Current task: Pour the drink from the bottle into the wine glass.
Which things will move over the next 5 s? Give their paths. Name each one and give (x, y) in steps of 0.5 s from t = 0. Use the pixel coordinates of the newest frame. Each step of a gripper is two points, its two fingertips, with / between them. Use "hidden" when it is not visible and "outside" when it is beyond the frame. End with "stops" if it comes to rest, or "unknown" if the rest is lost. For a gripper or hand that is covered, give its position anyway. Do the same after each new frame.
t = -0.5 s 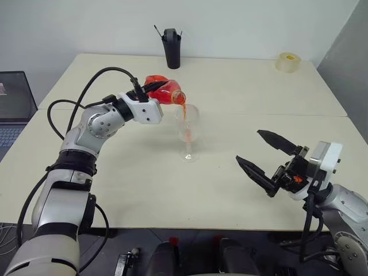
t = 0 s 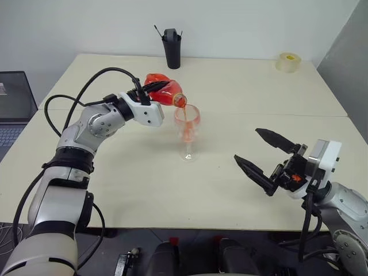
plastic bottle of red drink: (163, 91) (162, 90) (162, 89) (161, 85) (160, 80) (160, 78) (162, 91) (113, 108) (102, 120) (95, 126) (97, 126)
left gripper: (170, 82)/(161, 99) (169, 81)/(160, 98) (168, 81)/(158, 98) (167, 76)/(156, 94) (166, 71)/(155, 90) (166, 68)/(155, 87) (164, 83)/(156, 97) (119, 106)/(101, 106) (114, 116)/(93, 116) (109, 124)/(85, 124) (109, 132)/(83, 129)
right gripper: (255, 129)/(234, 155) (255, 129)/(234, 155) (255, 129)/(234, 154) (253, 130)/(232, 155) (251, 130)/(231, 155) (250, 132)/(230, 157) (251, 102)/(236, 126) (206, 84)/(188, 101) (199, 89)/(182, 107) (194, 92)/(178, 112) (196, 93)/(180, 112)

